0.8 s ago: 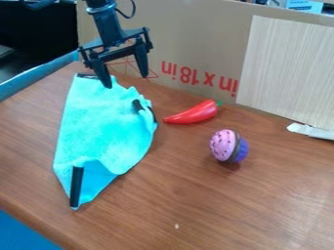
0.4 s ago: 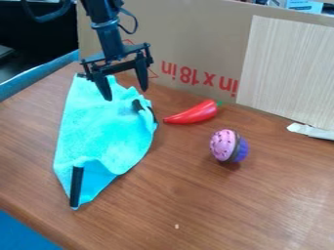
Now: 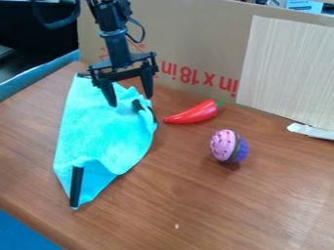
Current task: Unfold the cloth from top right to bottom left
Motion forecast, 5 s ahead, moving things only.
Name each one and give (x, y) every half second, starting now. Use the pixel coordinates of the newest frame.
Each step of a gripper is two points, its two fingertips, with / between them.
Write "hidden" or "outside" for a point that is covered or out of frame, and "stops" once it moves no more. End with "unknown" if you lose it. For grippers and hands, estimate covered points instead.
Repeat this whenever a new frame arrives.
turquoise cloth with black tape: (101, 136) (101, 136) (101, 136) (101, 136) (101, 135) (101, 136) (97, 135) (82, 136) (68, 137) (66, 136) (64, 136)
black robot gripper: (114, 106)/(149, 98) (123, 109)/(147, 103) (131, 111)/(144, 109) (125, 104)/(134, 102) (109, 89)/(117, 87) (72, 95)/(80, 93) (34, 98)/(43, 95) outside outside outside outside

